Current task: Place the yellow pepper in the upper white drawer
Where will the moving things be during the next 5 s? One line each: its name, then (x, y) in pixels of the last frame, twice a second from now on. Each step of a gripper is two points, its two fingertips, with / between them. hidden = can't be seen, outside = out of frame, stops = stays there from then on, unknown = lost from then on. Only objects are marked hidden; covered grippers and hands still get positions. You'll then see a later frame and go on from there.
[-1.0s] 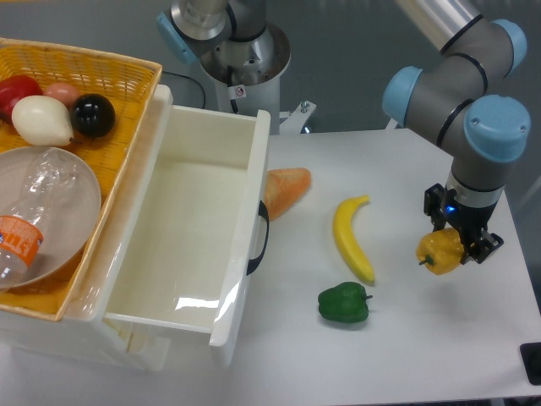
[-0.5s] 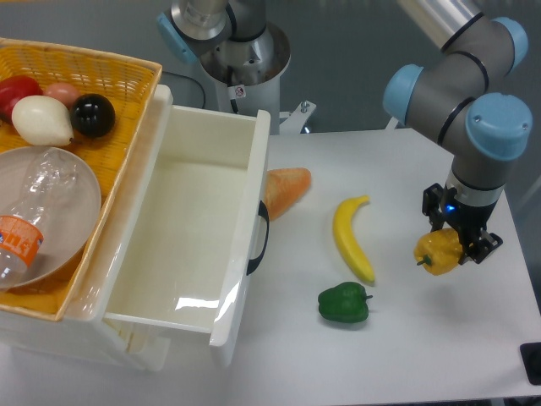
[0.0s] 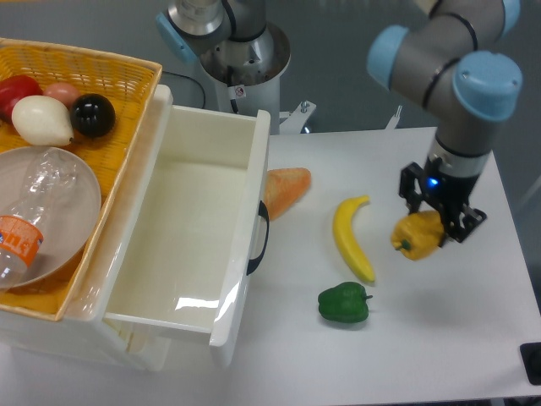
yellow bell pepper: (418, 234) (383, 215) (348, 197) (273, 184) (237, 186) (218, 198) (206, 207) (198, 214) (196, 218) (194, 222) (199, 248)
gripper: (442, 244)/(418, 225) (404, 221)/(381, 203) (376, 199)/(348, 185) (292, 187)/(268, 170) (260, 196)/(239, 177) (236, 208)/(217, 188) (223, 219)/(206, 198) (218, 224)/(201, 202) (215, 229)/(199, 207) (215, 235)/(198, 208) (214, 239)/(193, 204)

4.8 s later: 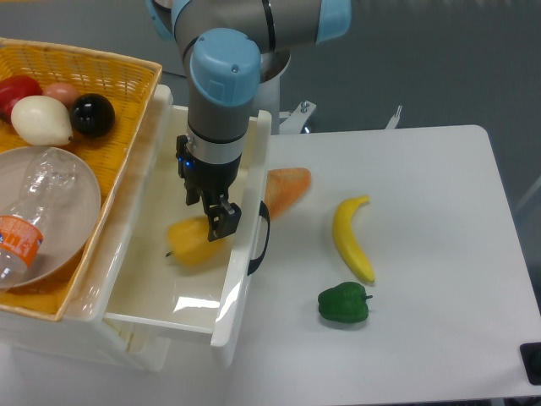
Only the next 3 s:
yellow bell pepper: (194, 241) (208, 261) (207, 264) stops
gripper: (215, 238)/(194, 205) (213, 238)/(192, 202) (238, 240)/(214, 206) (289, 234)/(256, 203) (369, 239)/(328, 213) (416, 238)/(371, 211) (451, 236)/(415, 205)

